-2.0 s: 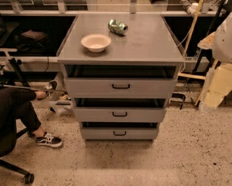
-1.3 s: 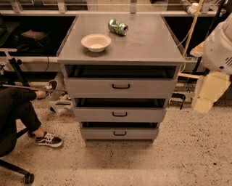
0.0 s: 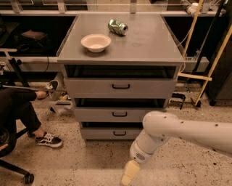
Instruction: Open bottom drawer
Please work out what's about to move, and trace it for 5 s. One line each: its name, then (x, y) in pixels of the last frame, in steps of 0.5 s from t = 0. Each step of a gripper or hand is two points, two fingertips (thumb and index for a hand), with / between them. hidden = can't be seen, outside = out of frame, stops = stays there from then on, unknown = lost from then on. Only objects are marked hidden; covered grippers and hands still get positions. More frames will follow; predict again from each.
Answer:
robot gripper with yellow fingers: (123, 185)/(135, 144) (122, 182)/(135, 145) (126, 176)/(140, 143) (127, 177)/(141, 144) (128, 180)/(143, 146) (131, 181)/(147, 144) (131, 179)/(148, 143) (132, 173)/(149, 139) (133, 161)/(149, 131) (141, 155)/(156, 128) (139, 153)/(154, 127)

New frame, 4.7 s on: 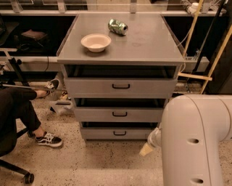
robot gripper with yellow fingers: (141, 155)/(157, 128) (138, 152)/(152, 126) (134, 149)/(149, 124) (132, 146)/(146, 123) (129, 146)/(143, 123) (128, 143)/(141, 121) (127, 141)/(139, 121) (127, 138)/(136, 123) (128, 135)/(131, 129) (128, 136)/(131, 131) (128, 138)/(131, 133)
human hand: outside (1, 151)/(9, 151) outside outside (8, 156)/(18, 163) outside outside outside (4, 130)/(18, 133) outside outside

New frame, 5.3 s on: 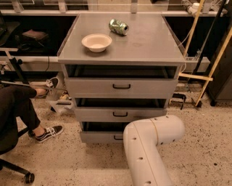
gray drawer with black handle: (120, 133) (120, 134) (120, 135) (120, 135) (120, 136) (120, 136) (120, 137) (120, 137) stops
robot gripper with yellow fingers: (128, 138)/(131, 134) (129, 141)/(132, 136) (130, 142)/(133, 137) (131, 143)/(133, 138) (131, 143)/(133, 139) (131, 144)/(133, 140) (130, 145)/(133, 140) (130, 146)/(132, 142) (129, 147)/(132, 143) stops

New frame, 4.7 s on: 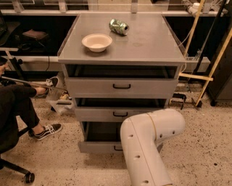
gray drawer with black handle: (120, 138) (121, 138) (120, 139) (120, 139) (120, 140) (120, 140) (120, 141) (120, 142) (120, 142) stops
robot gripper with yellow fingers: (128, 149)/(130, 144) (129, 149)/(131, 144) (129, 149)/(131, 145) (128, 151)/(131, 146) (128, 151)/(131, 147) (128, 152)/(130, 148) (128, 154)/(130, 149) (127, 155)/(130, 150) (127, 156)/(130, 152) (128, 158)/(130, 153) (128, 159)/(130, 154)

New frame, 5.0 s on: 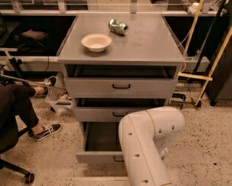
gray drawer with black handle: (120, 143) (120, 144) (120, 145) (120, 146) (120, 147) stops
robot gripper with yellow fingers: (128, 159)/(130, 154) (128, 160)/(130, 155) (128, 162)/(130, 157) (128, 164)/(130, 159) (128, 166)/(131, 161) (129, 167)/(131, 162) (129, 169)/(132, 164) (129, 169)/(132, 163) (129, 171)/(134, 160) (130, 174)/(136, 155) (130, 176)/(138, 151)

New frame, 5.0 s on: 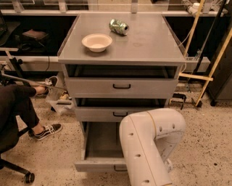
robot gripper with yellow fingers: (130, 176)/(138, 151) (129, 176)/(138, 150) (129, 177)/(137, 150) (119, 175)/(128, 147) (109, 173)/(118, 144) (106, 168)/(116, 137) (116, 156)/(129, 121) (123, 143)/(138, 105) (124, 126)/(140, 86) (123, 121)/(135, 78) (129, 110)/(139, 66)

